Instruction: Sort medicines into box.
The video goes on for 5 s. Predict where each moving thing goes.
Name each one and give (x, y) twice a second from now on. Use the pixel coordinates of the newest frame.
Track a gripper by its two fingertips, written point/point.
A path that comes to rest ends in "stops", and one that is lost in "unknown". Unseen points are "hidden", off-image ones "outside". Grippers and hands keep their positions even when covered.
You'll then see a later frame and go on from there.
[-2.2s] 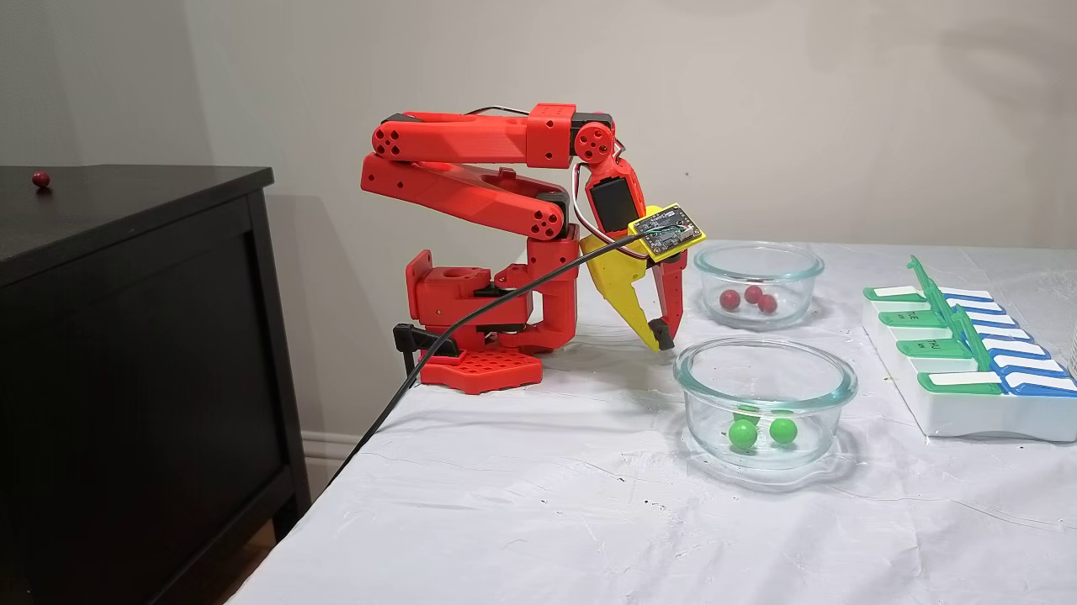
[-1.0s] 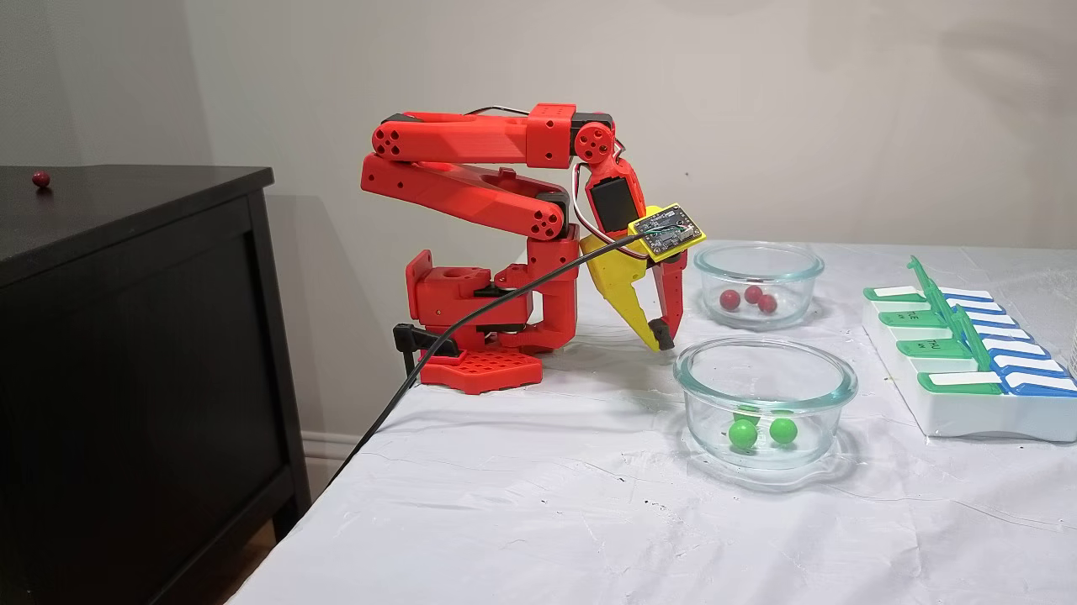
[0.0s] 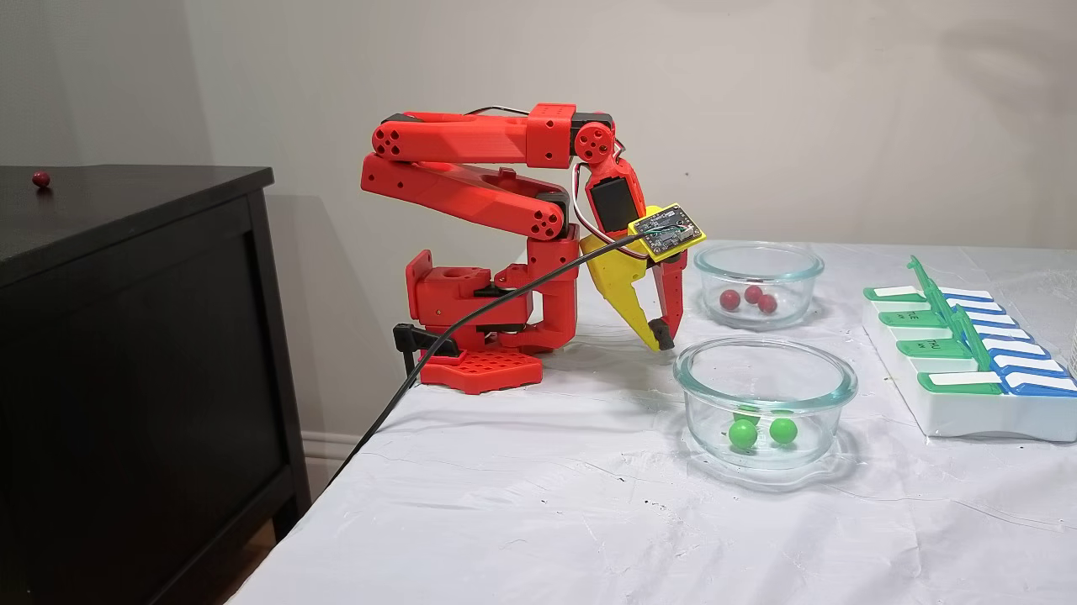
red and yellow gripper: (656, 350)/(668, 346) (664, 341)/(675, 336) (700, 287)/(711, 282) (719, 200)/(731, 195) (732, 207)/(743, 202) (745, 230)/(756, 226) (742, 260)/(756, 256) (737, 281)/(759, 275) (735, 286)/(766, 274) stops

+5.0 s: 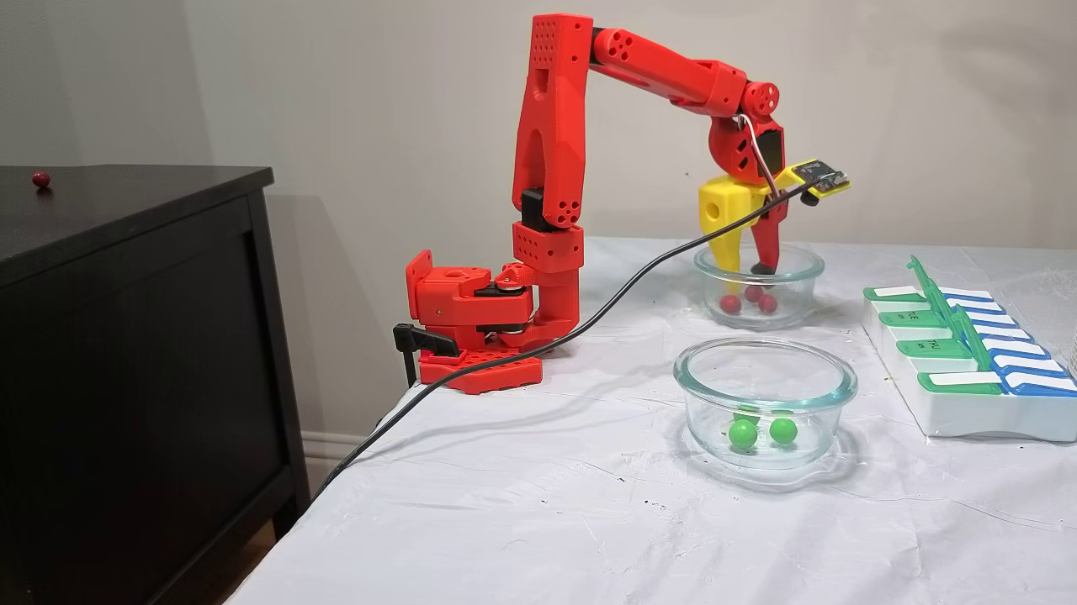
red ball: (754, 294) (752, 294) (751, 294) (751, 294) (751, 294) (752, 294) (754, 294) (754, 293) (754, 281) (790, 247) (829, 265)
red and yellow gripper: (734, 294)/(762, 281) (733, 297)/(757, 288) (732, 301)/(752, 296) (734, 301)/(758, 296) (736, 301)/(761, 296) (737, 301)/(761, 296) (740, 302)/(761, 296) (741, 301)/(760, 295) (740, 289)/(757, 285) (779, 257)/(799, 250) (818, 275)/(839, 266)

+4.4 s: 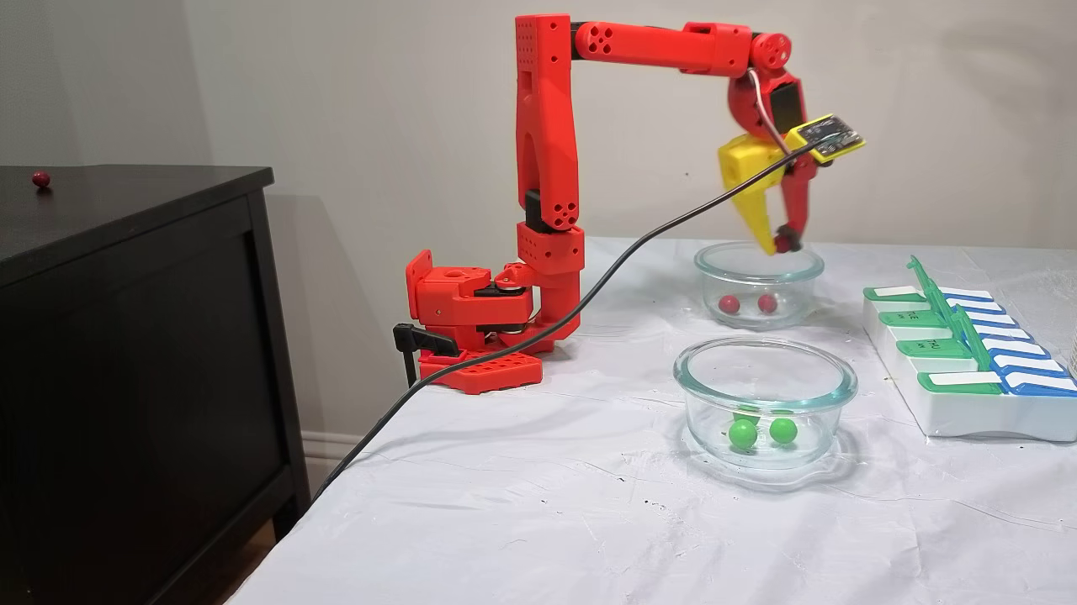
red ball: (783, 244) (822, 261) (861, 278) (892, 292) hidden hidden hidden hidden hidden hidden hidden
red ball: (767, 304) (767, 304) (767, 304) (767, 304) (767, 304) (767, 304) (767, 304) (767, 304) (775, 294) (784, 281) (792, 268)
red and yellow gripper: (771, 254)/(791, 247) (810, 271)/(831, 263) (849, 289)/(870, 279) (880, 303)/(904, 291) (877, 307)/(914, 284) (843, 303)/(877, 281) (801, 298)/(830, 279) (759, 293)/(782, 278) (759, 288)/(780, 275) (770, 282)/(790, 272) (780, 277)/(799, 269)

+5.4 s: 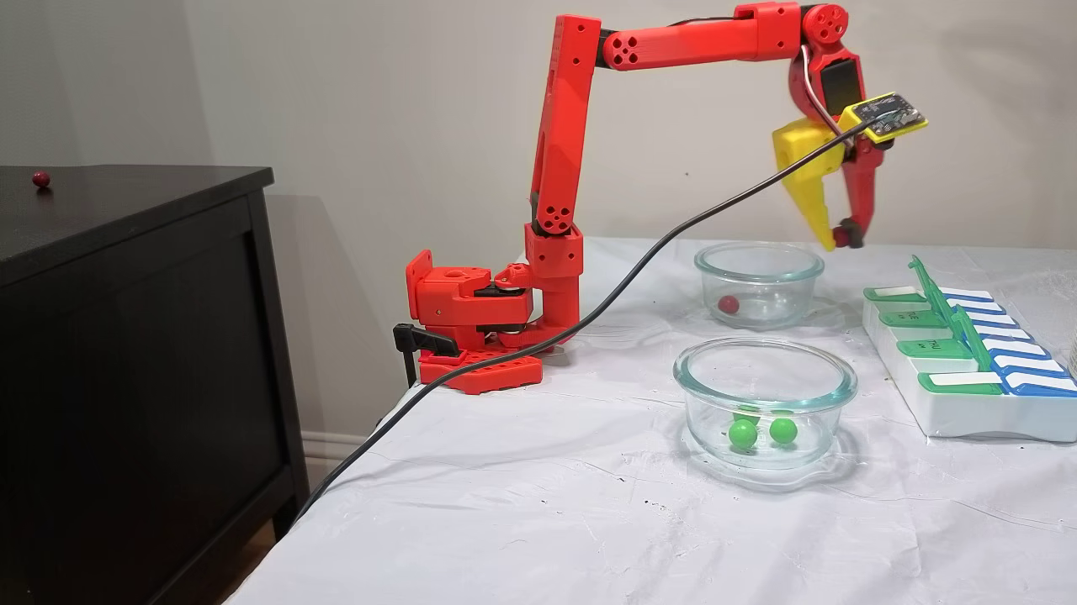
red ball: (840, 237) (878, 299) (905, 299) (898, 300) (892, 295) (909, 292) (929, 291) (939, 297) hidden hidden hidden
red and yellow gripper: (830, 249)/(851, 244) (867, 313)/(890, 308) (894, 313)/(919, 304) (886, 313)/(910, 306) (882, 309)/(905, 302) (898, 308)/(922, 298) (919, 308)/(940, 296) (929, 314)/(949, 301) (920, 324)/(951, 305) (853, 252)/(870, 245) (769, 248)/(781, 245)

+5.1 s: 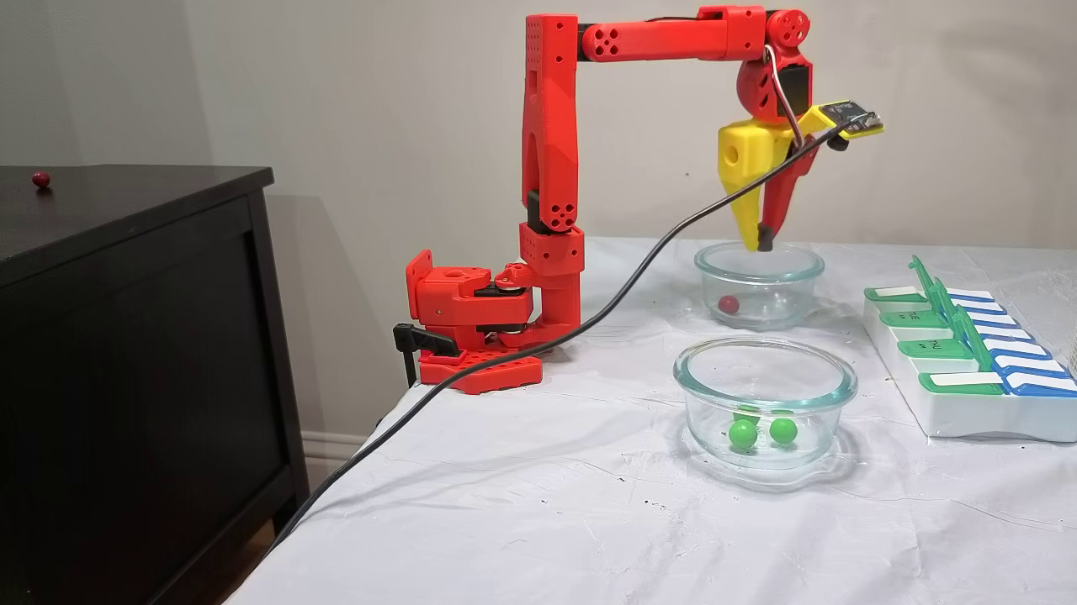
red ball: (729, 304) (729, 304) (729, 304) (737, 304) (738, 304) (738, 304) (750, 276) (791, 264) (847, 275) (895, 295) (909, 344)
red and yellow gripper: (752, 252)/(764, 249) (726, 271)/(750, 266) (722, 286)/(754, 274) (729, 306)/(759, 297) (729, 309)/(755, 302) (729, 311)/(752, 307) (739, 285)/(761, 281) (780, 276)/(803, 267) (839, 291)/(862, 276) (888, 314)/(912, 294) (901, 363)/(926, 345)

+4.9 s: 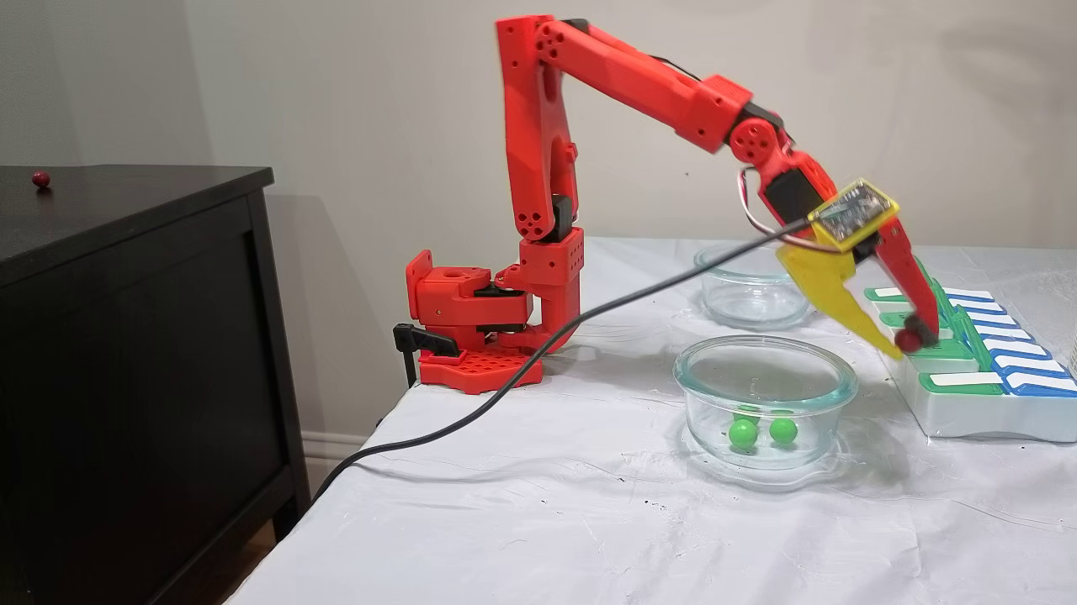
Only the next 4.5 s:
red ball: (907, 341) (917, 356) (927, 324) (933, 337) (938, 349) hidden hidden hidden hidden hidden
red and yellow gripper: (899, 360)/(924, 341) (909, 376)/(934, 360) (921, 344)/(944, 324) (924, 354)/(950, 333) (927, 363)/(956, 341) (910, 374)/(936, 355) (841, 341)/(858, 335) (768, 325)/(785, 323) (744, 350)/(788, 343) (737, 375)/(791, 368)

